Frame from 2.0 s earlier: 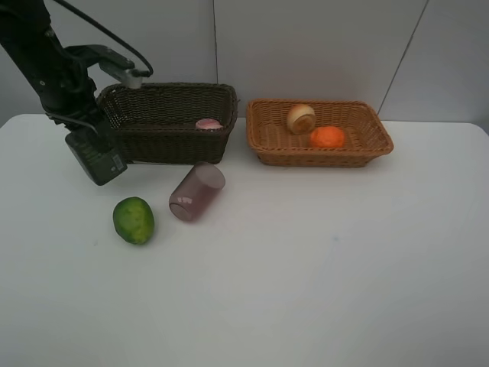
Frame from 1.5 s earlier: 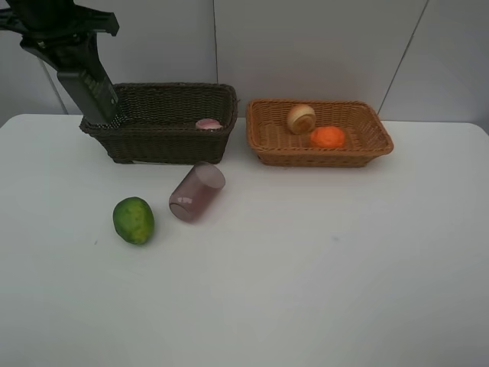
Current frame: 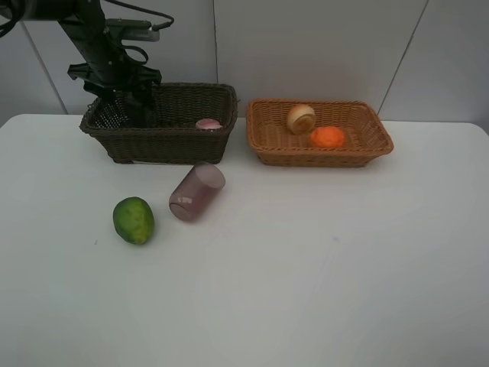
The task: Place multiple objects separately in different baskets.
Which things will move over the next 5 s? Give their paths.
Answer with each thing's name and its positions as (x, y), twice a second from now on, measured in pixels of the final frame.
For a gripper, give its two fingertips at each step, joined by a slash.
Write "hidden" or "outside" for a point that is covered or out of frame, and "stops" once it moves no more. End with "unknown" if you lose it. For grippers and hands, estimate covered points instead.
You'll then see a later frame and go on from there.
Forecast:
translucent purple cup: (196, 192) (196, 192) (196, 192) (196, 192) (196, 192) (196, 192) (194, 192) (196, 194) (194, 193) (191, 191) (179, 147)
black robot gripper: (115, 106)/(148, 107) (113, 81)/(156, 84) (137, 86)/(183, 89) (153, 113)/(200, 119) (165, 142)/(211, 152) (174, 170)/(220, 183) (179, 175)/(222, 187) (180, 189)/(223, 200) (178, 187)/(220, 198) (177, 185)/(217, 196) (162, 137)/(209, 147)

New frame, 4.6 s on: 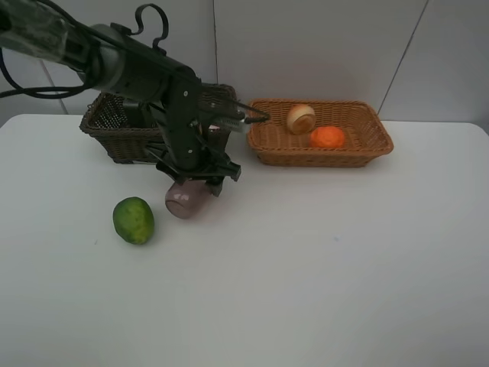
translucent purple cup: (191, 191) (178, 140) (167, 88) (177, 96) (176, 112) (182, 117) stops
black robot gripper: (176, 184)/(216, 196) (160, 131)/(208, 140) (150, 80)/(196, 85) (163, 87)/(198, 92) (164, 102)/(198, 106) (157, 100)/(199, 105) (136, 114)/(181, 123) (116, 127)/(163, 140) (114, 176)/(118, 197) (128, 188)/(87, 209) (137, 190)/(89, 213)

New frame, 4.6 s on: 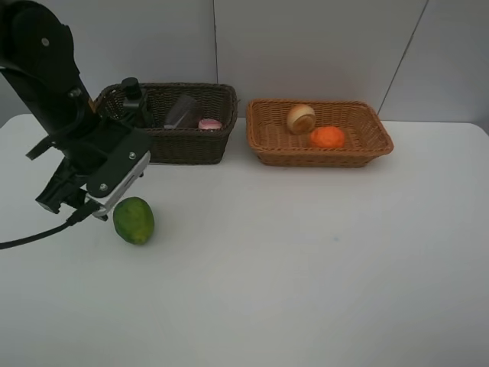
green mango: (134, 220) (134, 220) (134, 220) (134, 220) (134, 221) (133, 222) (133, 222) (135, 221) (159, 204) (237, 138) (283, 83)
black robot gripper: (131, 187)/(83, 208) (139, 191)/(90, 215) (146, 195)/(98, 221) (152, 200)/(105, 228) (155, 210)/(110, 236) (153, 213)/(114, 236) (153, 213)/(114, 236) (154, 211)/(116, 235) (165, 194)/(144, 220) (231, 130)/(237, 152) (271, 83)/(300, 89)

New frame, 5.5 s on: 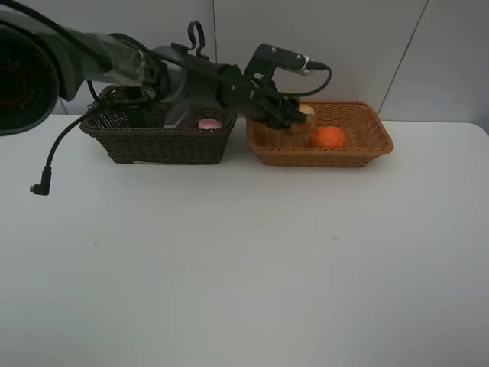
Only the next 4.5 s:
green mango: (284, 106) (284, 107) (284, 118) (289, 122) stops
cream and red peach: (301, 119) (302, 119) (325, 124) (334, 126) stops
black robot gripper: (270, 116)/(298, 125) (268, 115)/(298, 125) (254, 92)/(286, 103) (145, 81)/(190, 84) (0, 86)/(8, 89) outside outside outside outside outside

